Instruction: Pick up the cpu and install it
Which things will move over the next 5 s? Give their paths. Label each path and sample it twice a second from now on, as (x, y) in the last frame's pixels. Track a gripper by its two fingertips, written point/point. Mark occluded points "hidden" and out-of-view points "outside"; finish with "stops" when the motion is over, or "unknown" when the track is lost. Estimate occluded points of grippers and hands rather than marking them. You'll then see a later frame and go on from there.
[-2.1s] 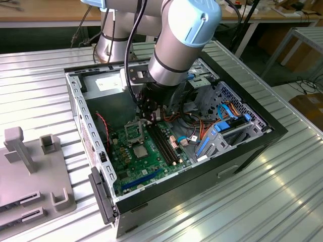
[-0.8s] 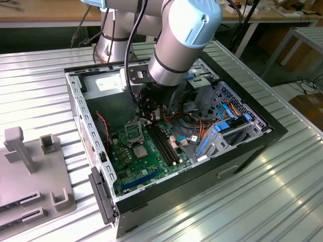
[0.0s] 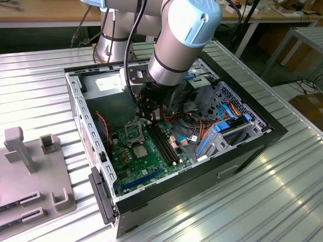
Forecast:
gripper: (142, 116)/(142, 116) (143, 117)/(143, 117) (143, 118)/(143, 118) (144, 118)/(144, 119) (144, 119)/(144, 119) (144, 120)/(144, 120) (145, 120)/(145, 120) stops

